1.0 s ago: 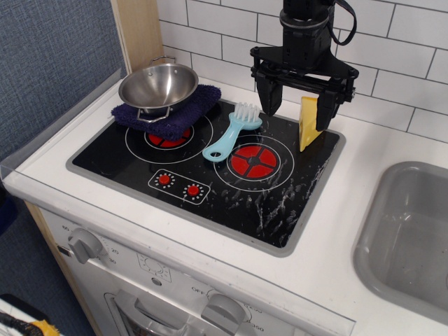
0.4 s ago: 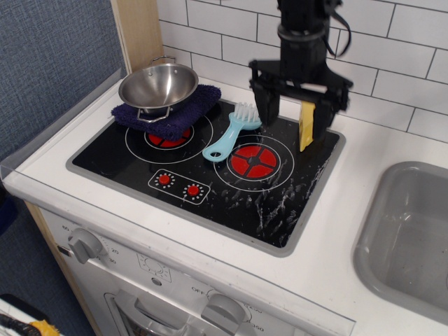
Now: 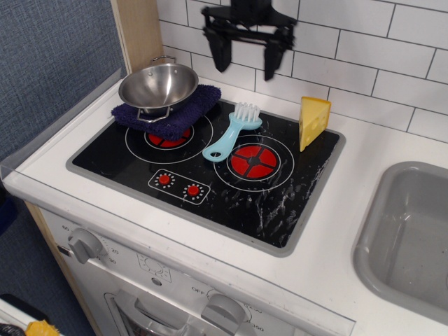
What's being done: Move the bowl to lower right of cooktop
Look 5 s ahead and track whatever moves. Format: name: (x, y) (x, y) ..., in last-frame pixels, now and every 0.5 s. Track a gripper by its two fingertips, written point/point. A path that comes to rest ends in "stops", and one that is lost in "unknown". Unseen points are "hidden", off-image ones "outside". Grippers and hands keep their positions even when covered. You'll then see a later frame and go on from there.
silver metal bowl: (158, 89) (158, 89) (158, 89) (158, 89) (157, 90) (156, 91) (184, 99) (211, 135) (234, 190) (240, 195) (255, 202)
black robot gripper: (221, 71)/(268, 80) (191, 62)/(234, 72) (178, 73)/(220, 85) (175, 89)/(214, 98) (177, 91)/(204, 98) (179, 94)/(194, 99) (206, 94)/(220, 98) (235, 132)/(249, 136) (260, 197)/(274, 201) (267, 205)/(283, 215) (262, 201)/(300, 221)

